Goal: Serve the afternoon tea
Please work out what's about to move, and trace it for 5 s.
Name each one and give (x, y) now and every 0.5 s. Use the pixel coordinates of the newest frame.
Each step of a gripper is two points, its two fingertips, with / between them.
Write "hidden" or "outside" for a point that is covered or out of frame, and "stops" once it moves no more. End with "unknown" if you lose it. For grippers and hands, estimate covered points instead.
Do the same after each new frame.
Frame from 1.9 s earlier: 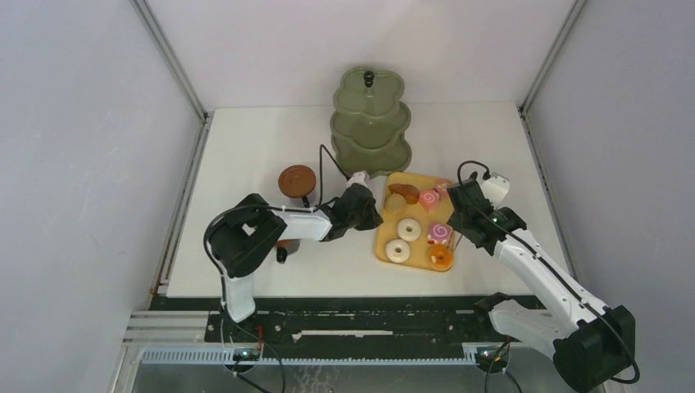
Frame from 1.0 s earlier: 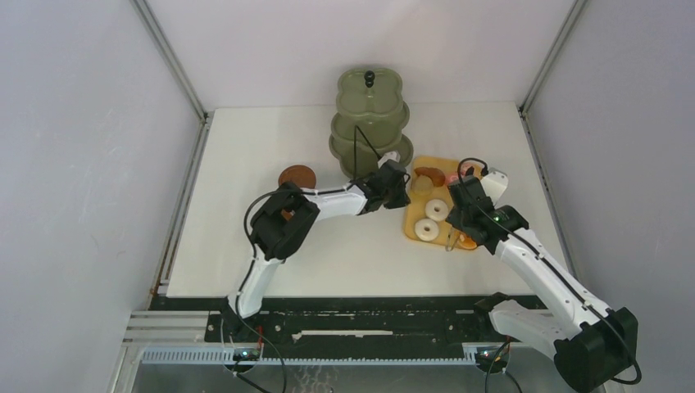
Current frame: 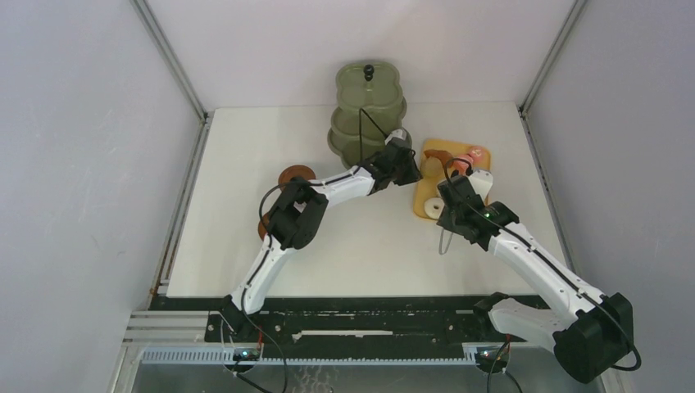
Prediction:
orange tray: (452, 181) (445, 184) (439, 187) stops
metal tongs: (448, 221) (445, 230) (440, 239) (427, 247) (421, 247) (418, 242) (419, 238) (419, 236) (412, 229) (397, 210) (391, 184)
white donut: (434, 207) (424, 208) (415, 208) (415, 208) hidden hidden hidden hidden hidden hidden hidden
left gripper: (416, 172)/(421, 177) (408, 181)/(416, 191) (400, 185)/(412, 202) (389, 176)/(404, 202) (374, 177)/(387, 201) (363, 179)/(375, 201) (358, 179)/(370, 201) (354, 178)/(366, 200) (346, 178)/(359, 198) (338, 177)/(352, 196) (334, 178)/(349, 195)
right gripper: (441, 225)/(454, 228) (437, 234)/(450, 236) (432, 243)/(446, 245) (419, 253)/(435, 253) (413, 252)/(429, 252) (410, 248)/(426, 249) (411, 244)/(426, 245) (412, 242)/(427, 244) (405, 236)/(419, 237) (389, 217)/(403, 218) (384, 193)/(398, 193)

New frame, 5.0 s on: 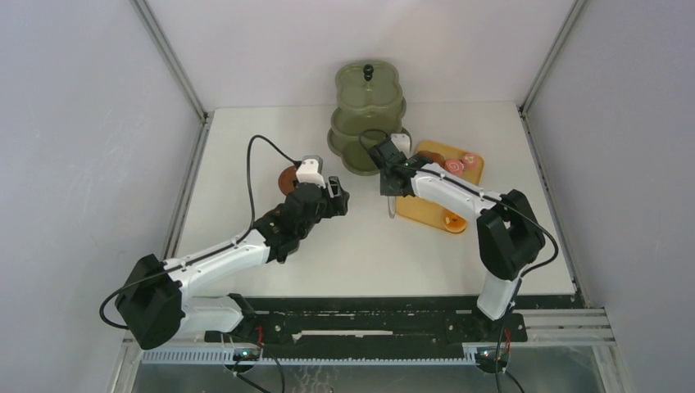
metal tongs: (391, 182) (392, 166) (392, 161) (392, 155) (392, 150) (392, 145) (395, 145) (398, 149) (402, 168) (419, 185) (433, 200)
right gripper: (384, 191)/(397, 191) (386, 176)/(399, 176) (386, 171)/(399, 171) (386, 166)/(399, 166) (386, 161)/(399, 161) (386, 156)/(399, 156) (388, 160)/(401, 160) (391, 167)/(404, 167) (396, 186)/(409, 186) (412, 202)/(425, 202) (427, 217)/(440, 217)

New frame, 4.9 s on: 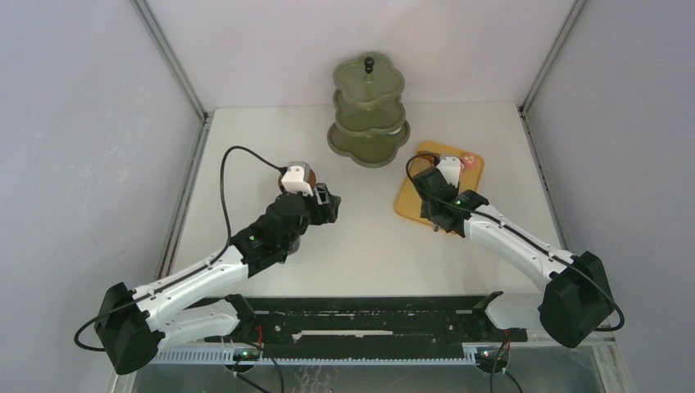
metal tongs: (433, 200) (433, 202) (432, 202) (428, 204) (407, 206) (365, 183) (348, 167) (345, 158) (347, 152) (348, 156) (347, 161)
left gripper: (323, 185)/(340, 200) (322, 185)/(340, 200) (321, 185)/(340, 199) (319, 186)/(338, 199) (315, 189)/(333, 202) (310, 192)/(329, 202) (305, 194)/(323, 202) (303, 198)/(322, 203) stops
right gripper: (427, 216)/(440, 216) (425, 219)/(440, 219) (425, 219)/(439, 219) (422, 222)/(435, 222) (403, 224)/(416, 223) (363, 202)/(376, 200) (346, 187)/(359, 184) (342, 175)/(355, 174) (343, 168)/(356, 167) stops

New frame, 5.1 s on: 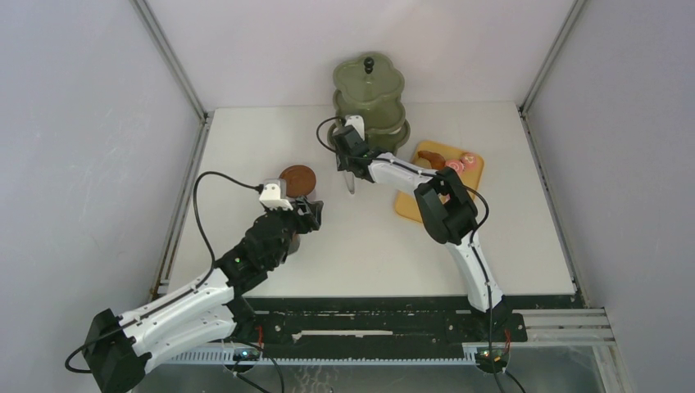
metal tongs: (346, 161) (343, 161) (345, 162) (346, 164) (350, 167) (352, 170) (355, 171) (355, 172) (356, 182) (361, 198) (364, 208)
left gripper: (303, 200)/(323, 203) (302, 199)/(323, 202) (302, 199)/(323, 202) (303, 199)/(323, 202) (302, 199)/(323, 201) (302, 200)/(323, 202) (303, 201)/(325, 203) (301, 203)/(324, 204) (298, 206)/(322, 207) (294, 210)/(319, 210) (289, 213)/(316, 211)
right gripper: (340, 168)/(355, 167) (337, 170)/(353, 168) (339, 173)/(355, 171) (342, 175)/(357, 173) (346, 180)/(361, 178) (348, 184)/(363, 181) (353, 189)/(367, 186) (352, 192)/(367, 188) (355, 202)/(369, 199) (358, 220)/(373, 218) (359, 235)/(379, 232)

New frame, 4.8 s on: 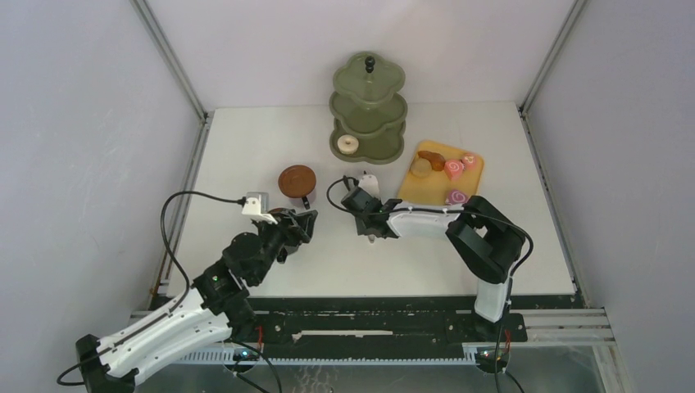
metal tongs: (364, 208) (364, 208) (364, 209) (364, 209) (366, 208) (369, 215) (378, 218) (405, 230) (425, 239) (440, 246) (449, 251)
left gripper: (291, 213)/(317, 212) (285, 214)/(313, 211) (280, 217)/(308, 211) (276, 217)/(302, 207) (273, 215)/(300, 207) (269, 216)/(298, 207) (269, 218)/(298, 211) (272, 220)/(301, 213) (275, 221)/(304, 214) stops
right gripper: (361, 232)/(376, 230) (355, 235)/(384, 231) (350, 231)/(388, 226) (351, 226)/(388, 223) (357, 222)/(379, 219) (363, 227)/(379, 226) (371, 229)/(387, 228) (398, 237)/(413, 238) (416, 244)/(432, 246) (430, 249)/(447, 252) (438, 252)/(456, 256)

